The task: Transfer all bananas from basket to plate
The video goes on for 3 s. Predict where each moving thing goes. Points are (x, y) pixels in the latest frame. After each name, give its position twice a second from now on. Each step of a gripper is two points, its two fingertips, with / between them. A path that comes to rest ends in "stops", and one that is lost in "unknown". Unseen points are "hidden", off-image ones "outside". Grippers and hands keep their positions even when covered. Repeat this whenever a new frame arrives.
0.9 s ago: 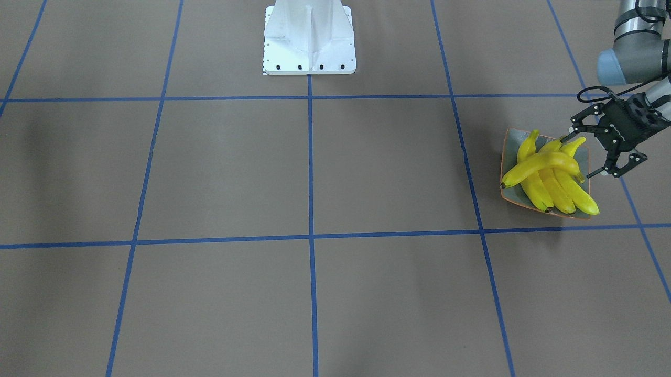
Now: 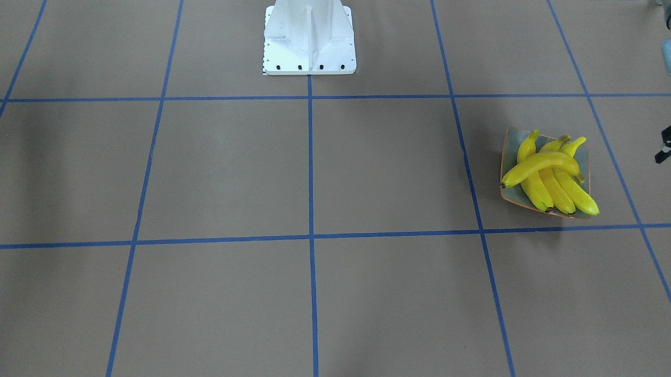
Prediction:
robot's left gripper: outside/(656, 161) outside outside outside outside outside outside

